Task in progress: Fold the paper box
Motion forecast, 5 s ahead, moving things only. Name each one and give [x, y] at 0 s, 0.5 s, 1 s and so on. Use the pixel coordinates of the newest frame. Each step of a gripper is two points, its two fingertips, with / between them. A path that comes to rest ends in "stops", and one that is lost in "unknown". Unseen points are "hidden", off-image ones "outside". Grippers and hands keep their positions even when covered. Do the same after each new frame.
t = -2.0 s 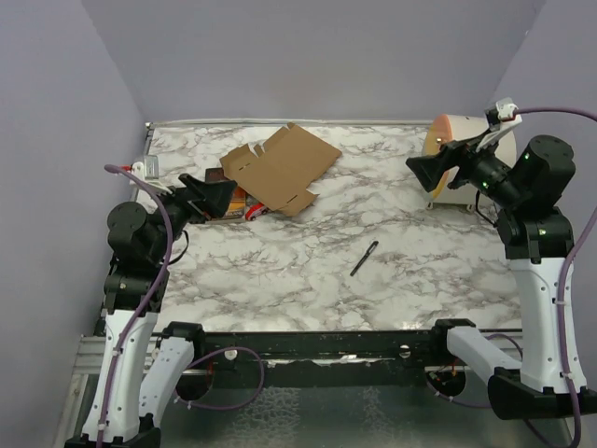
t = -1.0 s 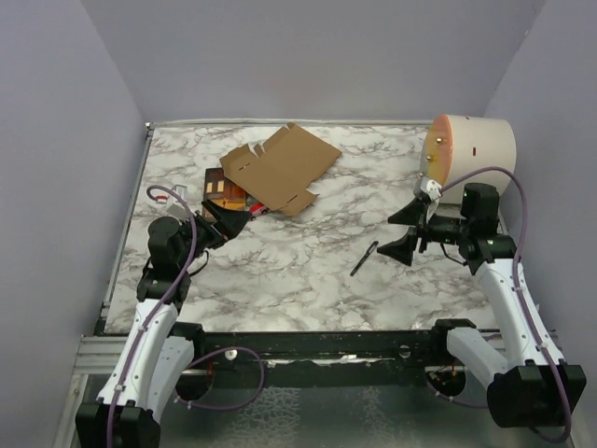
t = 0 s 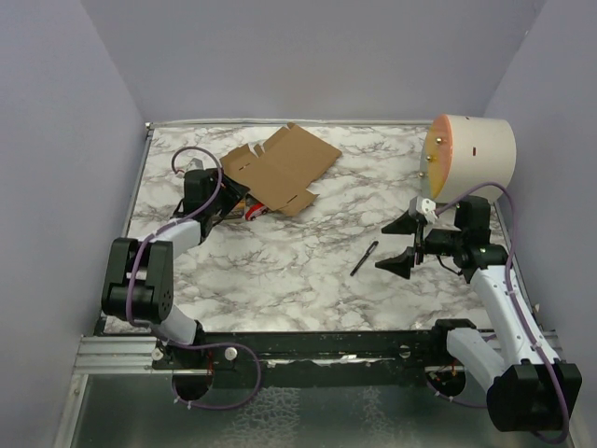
flat brown cardboard box: [281, 168] [285, 175] [288, 183] [290, 190] [282, 190] [301, 177] [324, 168] [339, 167] [345, 162] [351, 159] [359, 168]
robot's left gripper: [238, 199]/[248, 188] [249, 190]/[250, 190] [251, 185]/[251, 185] [261, 209]/[261, 209] [256, 210]/[256, 210] [272, 200]/[272, 200] [290, 197]/[290, 197] [297, 202]/[297, 202] [297, 203]/[297, 203] [286, 206]/[290, 210] [247, 220]/[268, 225]
robot's right gripper: [376, 262]/[382, 229] [376, 263]/[382, 229] [376, 263]/[382, 230] [375, 263]/[379, 231] [372, 234]/[374, 223] [368, 212]/[371, 220] [370, 190]/[370, 204] [374, 177]/[372, 187] [382, 172]/[381, 177] [395, 172]/[395, 172] [395, 189]/[395, 188]

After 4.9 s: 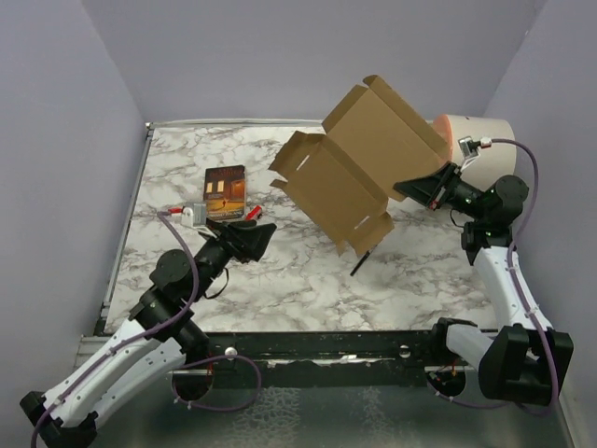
flat brown cardboard box: [359, 165] [358, 183] [355, 190] [354, 192] [353, 194] [348, 202] [331, 208] [321, 211] [322, 208] stops
robot's left gripper: [256, 220]/[274, 224] [262, 188]/[292, 200] [282, 155]/[304, 170] [303, 153]/[313, 166] [316, 161]/[320, 169] [328, 171]/[328, 171] [308, 193]/[308, 193] [285, 198]/[285, 198] [282, 195]/[282, 195] [282, 196]/[282, 196] [275, 196]/[278, 199]
robot's right gripper: [396, 183]/[396, 183] [395, 198]/[395, 197] [395, 199]/[395, 198] [395, 199]/[395, 197] [393, 201]/[393, 199] [390, 204]/[390, 202] [391, 220]/[391, 196] [389, 234]/[391, 203] [387, 228]/[392, 200] [390, 214]/[390, 210] [392, 209]/[392, 207]

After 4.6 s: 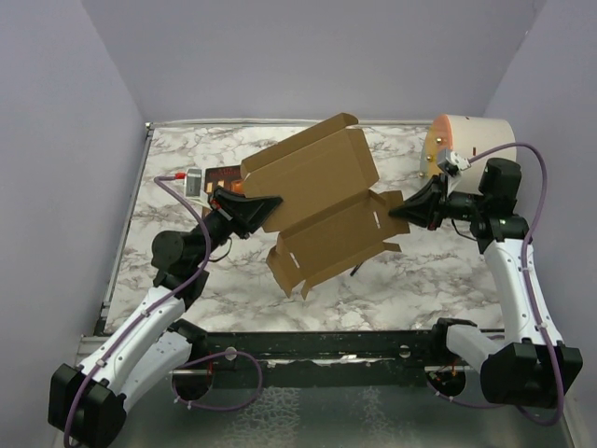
flat brown cardboard box: [323, 205] [325, 206] [326, 206] [326, 209] [328, 212] [314, 204] [323, 223] [327, 230] [329, 232] stops
robot's left gripper: [281, 196]/[281, 196] [273, 195]/[279, 200] [273, 184]/[284, 196] [273, 182]/[279, 190] [279, 192]/[279, 192] [275, 198]/[275, 198] [280, 211]/[280, 211] [285, 219]/[285, 219] stops
robot's right gripper: [391, 210]/[391, 209] [392, 210]/[392, 208] [393, 208]/[393, 206] [393, 208]/[394, 206] [394, 208]/[394, 206] [394, 218]/[398, 189] [397, 199]/[399, 177] [389, 204]/[389, 193] [379, 220]/[378, 208] [375, 228]/[373, 215] [374, 228]/[372, 219]

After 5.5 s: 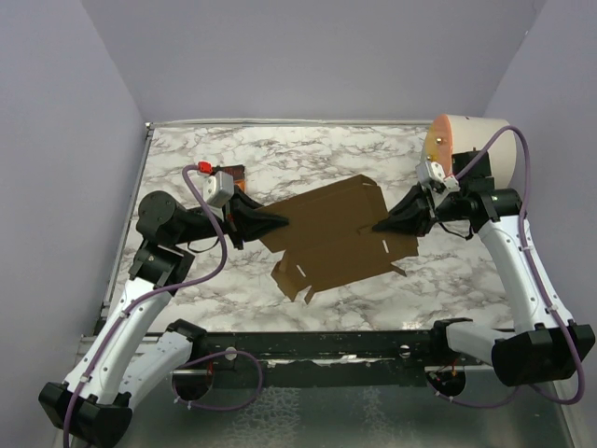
flat brown cardboard box: [336, 236] [323, 219] [317, 193] [332, 165] [323, 154] [325, 162] [326, 166] stops
robot's left gripper: [289, 219]/[289, 219] [276, 212]/[276, 212] [273, 189]/[273, 189] [280, 153]/[280, 153] [261, 142]/[261, 142] [261, 146]/[261, 146] [261, 150]/[261, 150] [261, 151]/[261, 151] [261, 151]/[261, 151] [260, 148]/[260, 148] [260, 146]/[260, 146]
robot's right gripper: [373, 226]/[373, 223] [389, 232]/[391, 195] [419, 194]/[434, 176] [423, 191]/[435, 179] [434, 176]/[444, 163] [433, 180]/[438, 166] [426, 189]/[430, 173] [417, 199]/[419, 183] [415, 203]/[418, 186] [413, 205]/[416, 188] [411, 208]/[413, 190]

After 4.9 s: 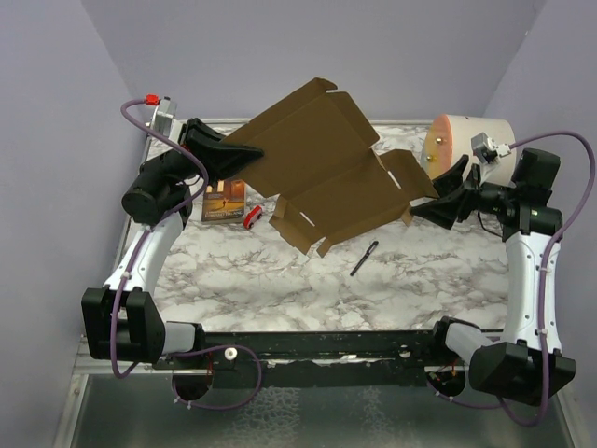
flat brown cardboard box: [324, 168] [324, 162] [322, 158] [308, 141] [302, 132] stops
robot's left gripper: [260, 147]/[260, 147] [259, 145]/[259, 145] [259, 143]/[259, 143] [247, 135]/[247, 135] [234, 118]/[234, 118] stops
robot's right gripper: [412, 207]/[414, 190] [411, 209]/[413, 191] [410, 207]/[411, 195] [407, 223]/[412, 197] [412, 173]/[419, 164] [420, 153]/[416, 152] [411, 160]/[406, 159] [410, 168]/[405, 162] [419, 161]/[414, 157] [419, 154]/[415, 153] [410, 158]/[405, 157]

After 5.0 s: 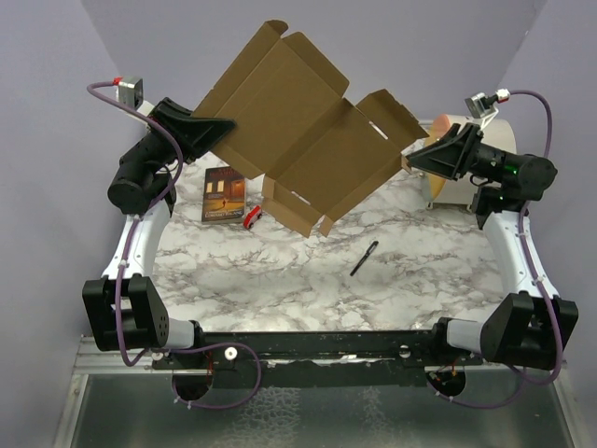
flat brown cardboard box: [303, 129] [304, 128] [305, 129] [307, 144] [310, 170] [324, 192] [335, 199] [348, 208] [351, 215] [353, 211] [357, 203]
robot's left gripper: [231, 117]/[231, 117] [233, 117]/[233, 117] [234, 117]/[234, 117] [239, 129]/[239, 129] [253, 153]/[253, 153] [279, 170]/[279, 170] [291, 175]/[291, 175] [305, 181]/[305, 181] [311, 185]/[311, 185] [293, 172]/[297, 186] [263, 188]/[268, 203]
robot's right gripper: [409, 159]/[404, 157] [402, 162]/[399, 160] [401, 163]/[400, 162] [404, 189]/[409, 165] [408, 198]/[419, 156] [403, 201]/[409, 160] [391, 209]/[392, 172] [382, 197]/[379, 175] [378, 192]/[377, 189] [385, 183]/[384, 182] [393, 174]/[392, 172]

